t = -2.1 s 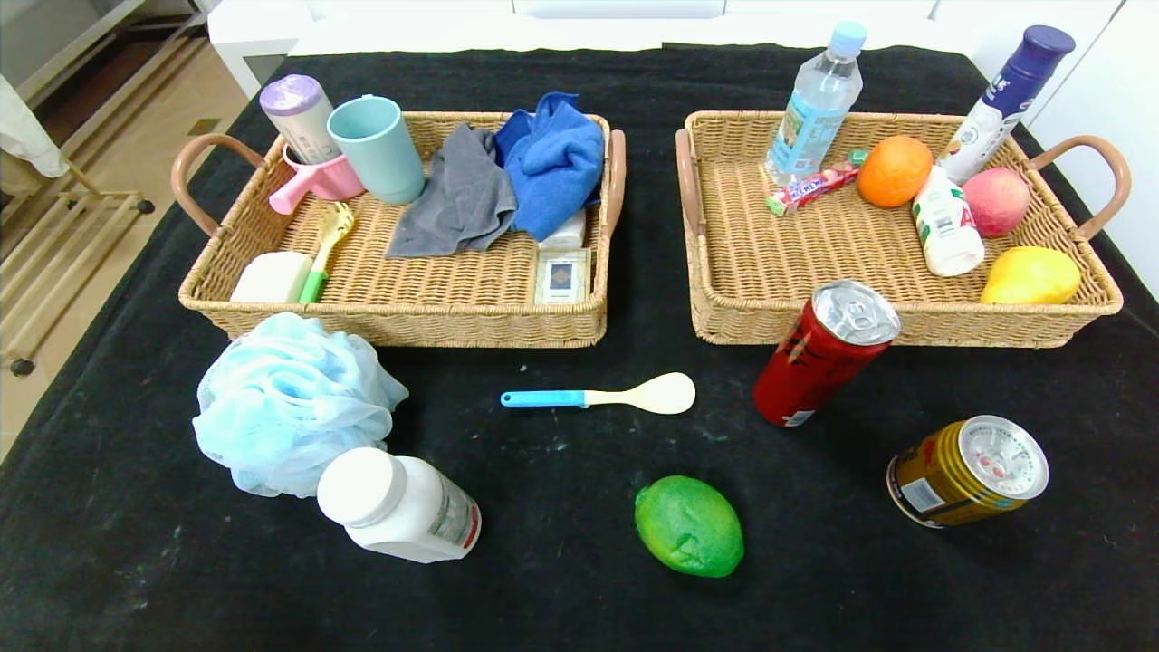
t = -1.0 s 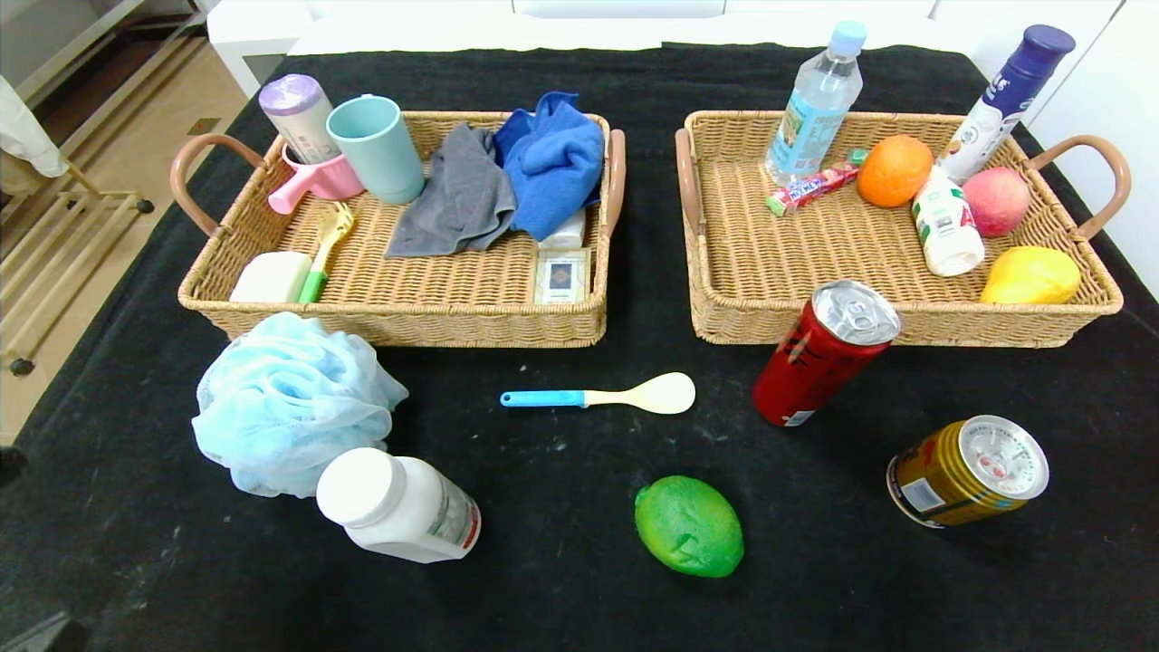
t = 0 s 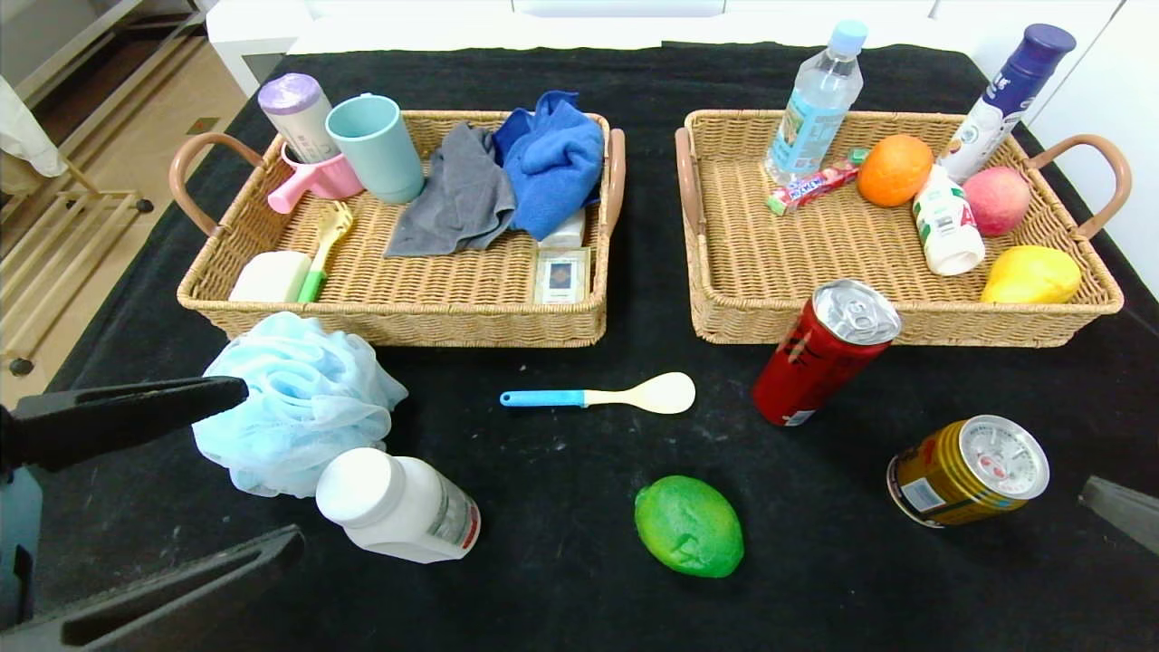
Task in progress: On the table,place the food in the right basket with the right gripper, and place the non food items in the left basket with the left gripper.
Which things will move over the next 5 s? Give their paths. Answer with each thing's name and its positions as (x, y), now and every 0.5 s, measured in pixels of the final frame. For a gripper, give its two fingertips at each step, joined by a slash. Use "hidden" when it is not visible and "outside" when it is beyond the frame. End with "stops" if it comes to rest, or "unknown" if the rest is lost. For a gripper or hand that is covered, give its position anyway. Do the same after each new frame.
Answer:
gold can: (967, 471) (967, 471) (967, 471) (967, 471) (967, 471) (967, 471) (967, 471) (967, 474) (967, 477) (980, 437) (990, 323)
left gripper: (246, 388)/(301, 532) (281, 386)/(337, 516) (282, 385)/(338, 515) (278, 389)/(336, 522) (270, 387)/(327, 522) (249, 380)/(308, 524) (237, 377)/(293, 527) (235, 378)/(290, 529) (233, 378)/(288, 531) (229, 378)/(282, 533) (218, 375)/(272, 535)
right gripper: (1083, 489)/(1157, 426) (1072, 475)/(1157, 412) (1063, 457)/(1153, 402) (980, 437)/(1102, 400) (913, 443)/(1010, 396) (890, 454)/(985, 405) (886, 459)/(975, 411) (891, 465)/(966, 422) (896, 471)/(957, 434) (915, 434)/(970, 401) (931, 318)/(984, 289)

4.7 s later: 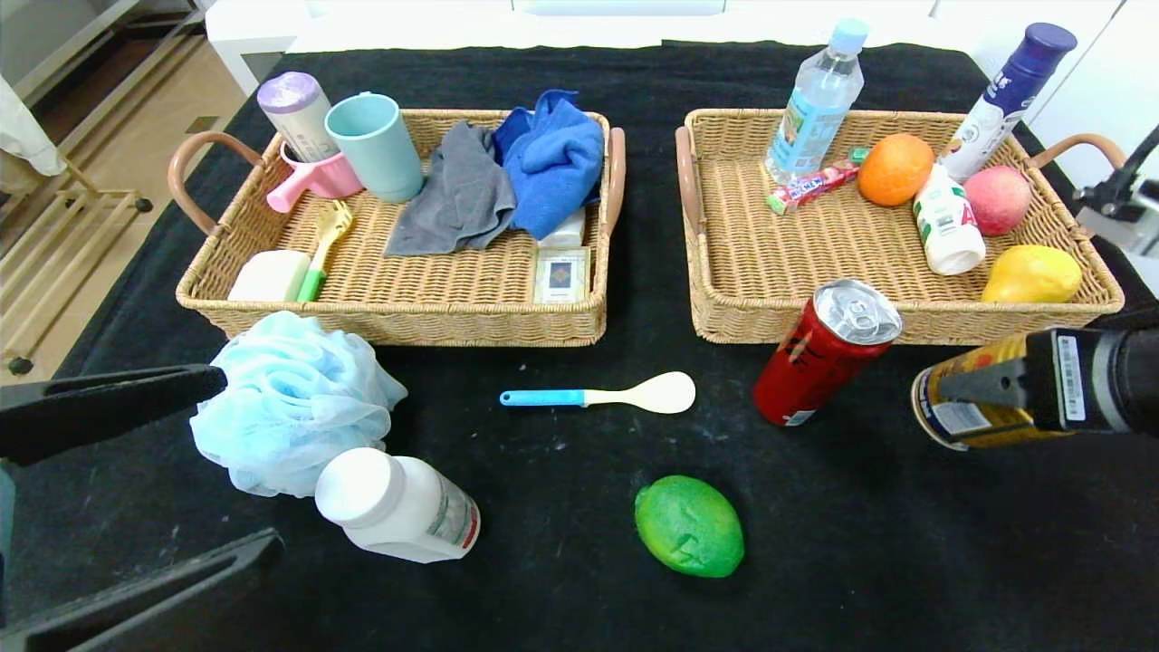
gold can: (994, 389) (986, 265) (940, 228) (892, 196) (871, 241) (864, 263) stops
right gripper: (936, 388)/(991, 355) (926, 257)/(979, 231) (887, 221)/(937, 195) (847, 192)/(892, 165) (840, 190)/(904, 152) (850, 188)/(916, 150) (909, 273)/(988, 234) (955, 386)/(1059, 363) (904, 432)/(998, 395) (817, 397)/(917, 370) (774, 371)/(874, 350)

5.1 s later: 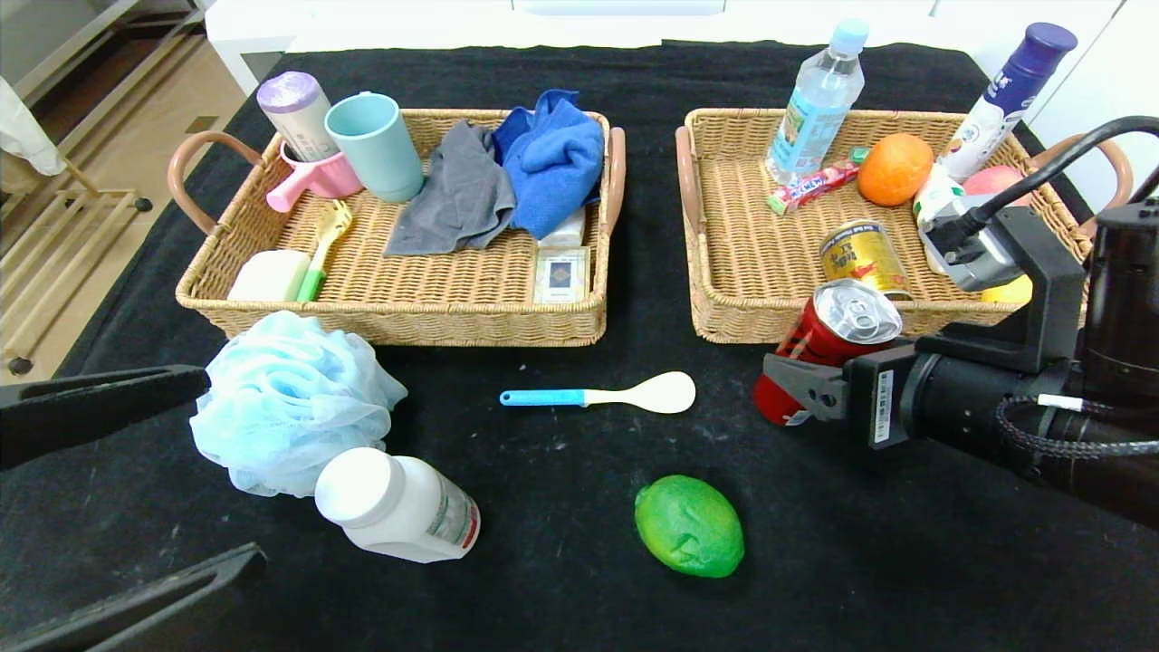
red can: (826, 353) (825, 353) (823, 354) (845, 344) (887, 286) (863, 162) (832, 139) (811, 158) (798, 180) stops
left gripper: (208, 379)/(261, 549) (201, 377)/(250, 551) (197, 377)/(246, 554) (197, 381)/(247, 562) (201, 388)/(253, 571) (199, 389)/(252, 580) (194, 387)/(247, 583) (188, 384)/(240, 585) (175, 379)/(224, 586) (172, 380)/(218, 590) (160, 380)/(206, 595)
right gripper: (762, 364)/(862, 344) (769, 362)/(860, 339) (779, 361)/(855, 341) (800, 354)/(878, 330) (838, 297)/(917, 269) (816, 167)/(892, 138) (791, 140)/(860, 115) (774, 159)/(836, 138) (761, 181)/(826, 161) (762, 190)/(841, 164) (778, 217)/(853, 187)

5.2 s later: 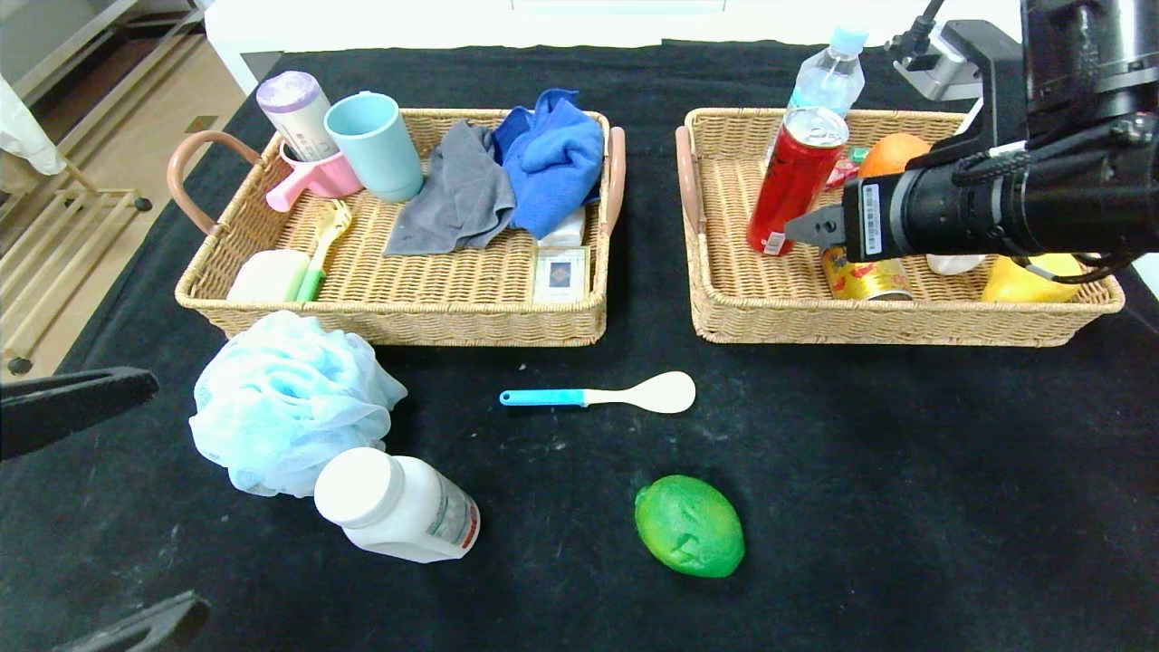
green lime: (688, 525) (688, 525) (688, 525) (688, 525) (688, 525) (690, 524) (692, 523) (693, 522) (766, 425) (842, 330) (917, 244)
left gripper: (156, 380)/(201, 598) (141, 377)/(185, 602) (127, 374)/(169, 607) (116, 372)/(156, 610) (106, 372)/(144, 613) (104, 372)/(142, 614) (104, 372)/(144, 614) (105, 373)/(145, 614) (119, 380)/(161, 619) (121, 380)/(165, 618) (110, 372)/(153, 610)
right gripper: (784, 228)/(858, 196) (733, 332)/(815, 291) (682, 436)/(771, 387) (653, 502)/(745, 445) (641, 542)/(732, 478) (640, 550)/(728, 489) (643, 546)/(729, 492) (646, 542)/(730, 494) (713, 440)/(802, 395) (785, 338)/(877, 301) (856, 244)/(950, 219)

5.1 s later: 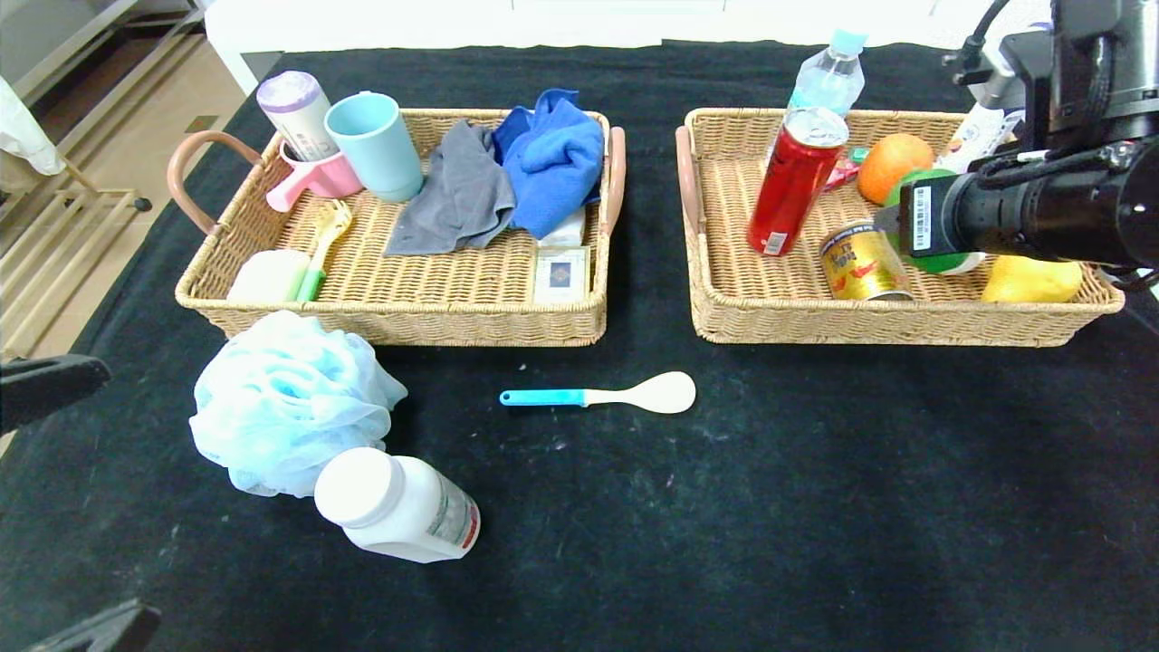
green lime: (936, 221) (948, 212) (936, 244) (929, 261) stops
left gripper: (107, 369)/(150, 609) (106, 368)/(149, 605) (115, 375)/(157, 611) (115, 375)/(160, 606) (80, 344)/(174, 493) (23, 351)/(139, 459) (43, 383)/(166, 463) (141, 387)/(233, 441) (260, 373)/(296, 407) (310, 373)/(322, 399) (314, 381)/(325, 409)
right gripper: (875, 219)/(969, 197) (896, 206)/(978, 188) (896, 205)/(980, 184) (896, 199)/(975, 172) (833, 282)/(933, 246) (800, 364)/(894, 303) (830, 450)/(909, 358) (863, 486)/(936, 384) (883, 488)/(953, 388) stops

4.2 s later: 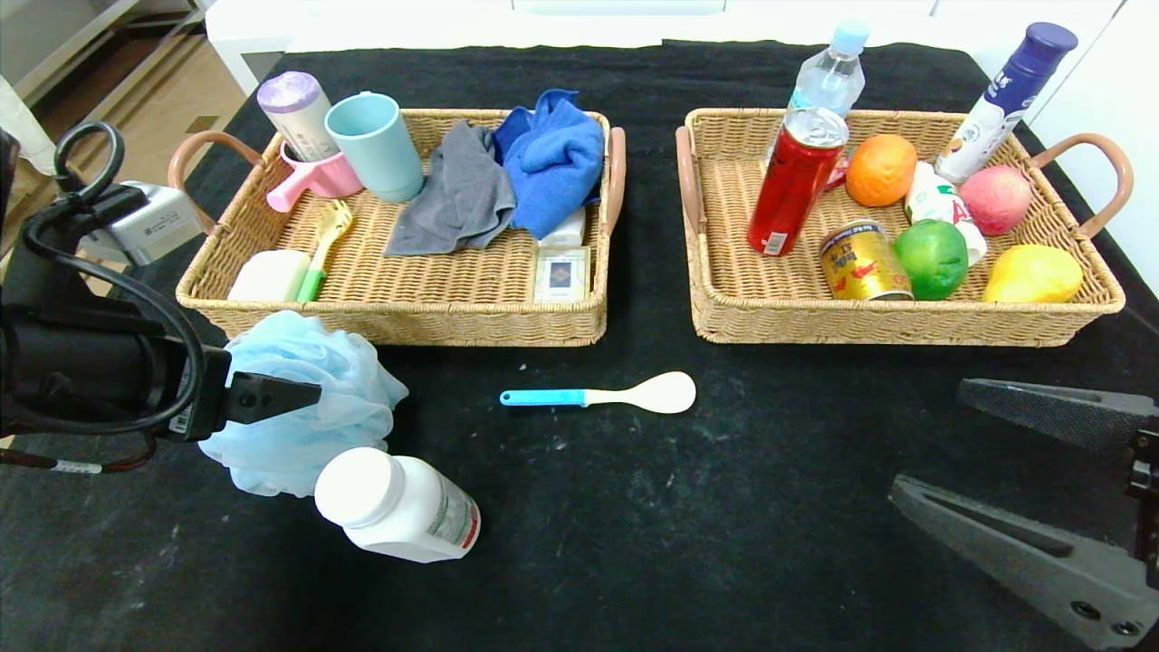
light blue bath sponge: (299, 404) (299, 407) (299, 409) (302, 413) (298, 407) (274, 345) (275, 206) (330, 141) (372, 151) (393, 194) (411, 232)
left gripper: (308, 368)/(321, 393) (311, 376)/(323, 403) (315, 384)/(326, 413) (302, 392)/(306, 406) (282, 385)/(285, 398) (239, 332)/(239, 343) (231, 193)/(231, 204) (303, 123)/(303, 134) (357, 114)/(360, 126) (381, 127)/(389, 141) (398, 156)/(412, 172)
right gripper: (891, 489)/(960, 389) (889, 490)/(959, 390) (887, 491)/(958, 391) (877, 493)/(948, 395) (867, 494)/(938, 400) (854, 501)/(926, 405) (843, 502)/(919, 409) stops

